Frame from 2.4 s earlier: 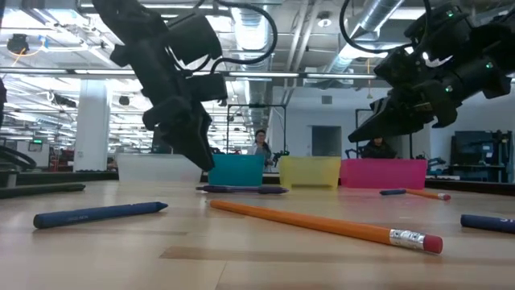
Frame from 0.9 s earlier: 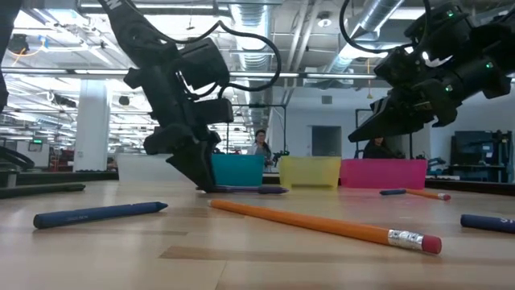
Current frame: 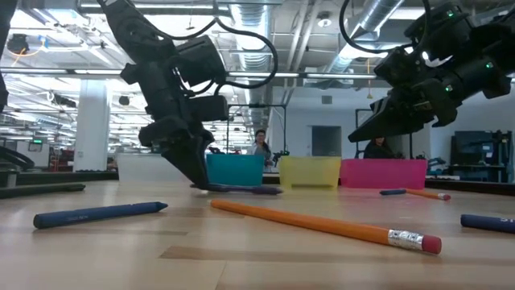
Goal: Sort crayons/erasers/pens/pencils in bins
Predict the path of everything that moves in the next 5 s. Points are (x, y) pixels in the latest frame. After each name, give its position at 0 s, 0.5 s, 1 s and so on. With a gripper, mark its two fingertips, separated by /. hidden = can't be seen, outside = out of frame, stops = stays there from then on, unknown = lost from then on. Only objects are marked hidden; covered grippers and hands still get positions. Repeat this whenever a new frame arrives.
purple pen: (237, 188) (236, 188) (238, 184) (244, 165) (263, 127) (276, 77) (273, 73) (273, 73) (277, 79) (283, 88) (289, 97)
robot's left gripper: (204, 188)/(203, 189) (203, 188)/(202, 188) (206, 183)/(205, 183) (208, 178)/(207, 178) (237, 143)/(237, 143) (256, 97)/(256, 97) (258, 92)/(258, 91) (258, 92)/(258, 91) (257, 95)/(258, 91) (255, 92)/(255, 86) (239, 89)/(240, 85)
robot's right gripper: (351, 137)/(351, 137) (352, 138)/(352, 138) (354, 140)/(353, 140) (356, 144)/(355, 144) (335, 132)/(335, 132) (297, 74)/(299, 85) (283, 51)/(287, 66) (283, 52)/(284, 59) (283, 54)/(284, 57) (283, 61)/(283, 64) (291, 70)/(292, 72)

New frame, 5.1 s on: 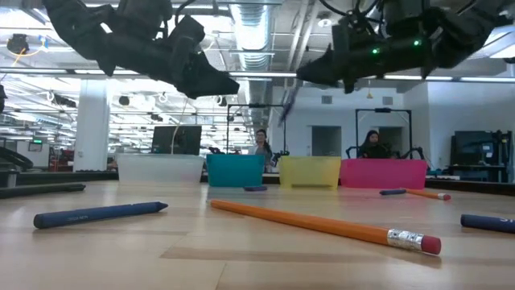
purple pen: (291, 99) (342, 106) hidden hidden hidden hidden hidden hidden hidden hidden hidden
robot's left gripper: (238, 91)/(239, 89) (236, 96)/(236, 96) (236, 96)/(236, 96) (236, 96)/(236, 96) (235, 97)/(235, 97) (233, 104)/(233, 104) (233, 104)/(233, 104) (231, 109)/(231, 109) (228, 115)/(228, 115) (225, 120)/(225, 120) (225, 112)/(225, 112)
robot's right gripper: (298, 73)/(299, 74) (338, 86)/(339, 86) (369, 119)/(369, 118) (371, 151)/(371, 149) (378, 168)/(377, 167) (378, 170)/(377, 167) (376, 145)/(376, 141) (336, 113)/(336, 113) (334, 113)/(334, 113) (353, 138)/(353, 138) (378, 156)/(375, 156)

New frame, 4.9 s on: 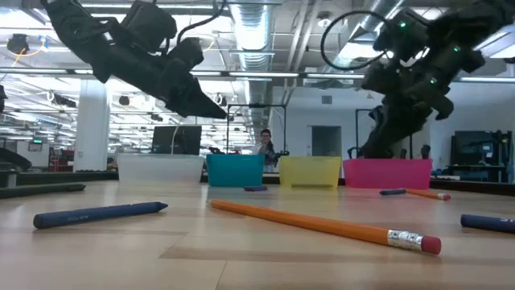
robot's left gripper: (226, 117)/(226, 117) (217, 105)/(217, 105) (217, 105)/(217, 105) (217, 106)/(217, 106) stops
robot's right gripper: (371, 152)/(368, 152) (394, 177)/(383, 174) (401, 197)/(389, 193) (396, 198)/(390, 196) (390, 193)/(386, 191) (378, 178)/(375, 178) (401, 185)/(390, 182) (405, 195)/(396, 192) (399, 195)/(392, 193) (396, 195)/(392, 194) (394, 195)/(392, 194)

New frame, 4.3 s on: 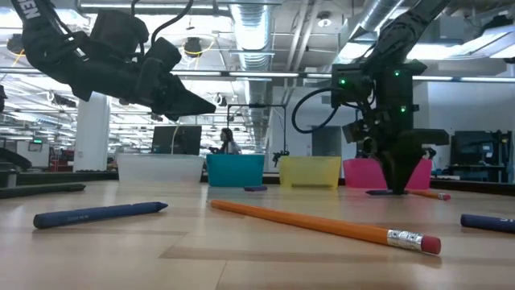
blue crayon: (387, 193) (384, 192) (382, 191) (381, 191) (381, 192) (379, 191) (377, 191) (376, 191) (354, 174) (334, 155) hidden
robot's right gripper: (397, 195)/(391, 194) (395, 195)/(392, 194) (391, 193)/(390, 192) (387, 191)/(386, 191) (388, 192)/(384, 189) (383, 192)/(381, 189) (380, 194)/(378, 192) (379, 192)/(378, 192) (362, 180)/(362, 180) (314, 133)/(314, 133) (308, 163)/(307, 163)

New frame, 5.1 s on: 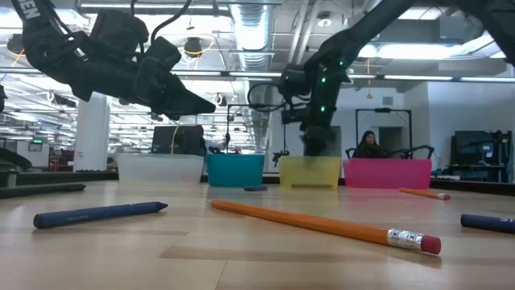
orange pencil: (324, 225) (324, 225) (324, 225) (324, 225) (324, 225) (324, 225) (324, 225) (331, 226) (289, 212) (204, 199) (198, 204)
robot's left gripper: (215, 110)/(215, 110) (215, 110)/(215, 110) (215, 111)/(215, 111) (220, 107)/(220, 107) (242, 109)/(242, 109) (260, 162)/(251, 162) (246, 191)/(233, 195) (238, 229)/(225, 235) (202, 239)/(200, 239) (163, 184)/(163, 184) (160, 185)/(159, 185)
robot's right gripper: (308, 167)/(307, 167) (308, 171)/(308, 170) (307, 138)/(306, 137) (315, 109)/(315, 109) (339, 114)/(339, 114) (342, 114)/(342, 114) (341, 111)/(341, 111) (341, 111)/(341, 111) (344, 111)/(344, 111) (349, 106)/(349, 106) (351, 108)/(350, 108)

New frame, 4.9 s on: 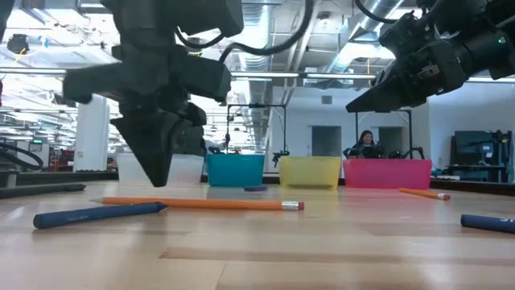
orange pencil: (199, 204) (196, 204) (194, 205) (197, 204) (199, 204) (197, 196) (197, 172) (239, 103) (267, 56) (276, 37) (273, 37)
blue crayon: (101, 213) (101, 213) (102, 214) (106, 215) (110, 217) (114, 218) (110, 217) stops
robot's left gripper: (157, 186)/(157, 186) (190, 176)/(183, 176) (225, 182)/(215, 185) (226, 213)/(218, 218) (219, 215)/(217, 216) (208, 202)/(207, 202) (212, 180)/(212, 180) (262, 89)/(262, 89) (281, 29)/(281, 29) (284, 15)/(284, 15) (285, 9)/(285, 9)
robot's right gripper: (350, 106)/(350, 106) (351, 108)/(350, 108) (351, 108)/(350, 108) (351, 109)/(351, 109) (351, 109)/(351, 110) (353, 112)/(352, 113) (354, 116)/(354, 116) (330, 90)/(330, 90) (290, 60)/(288, 69) (277, 29)/(274, 45) (274, 31)/(273, 34)

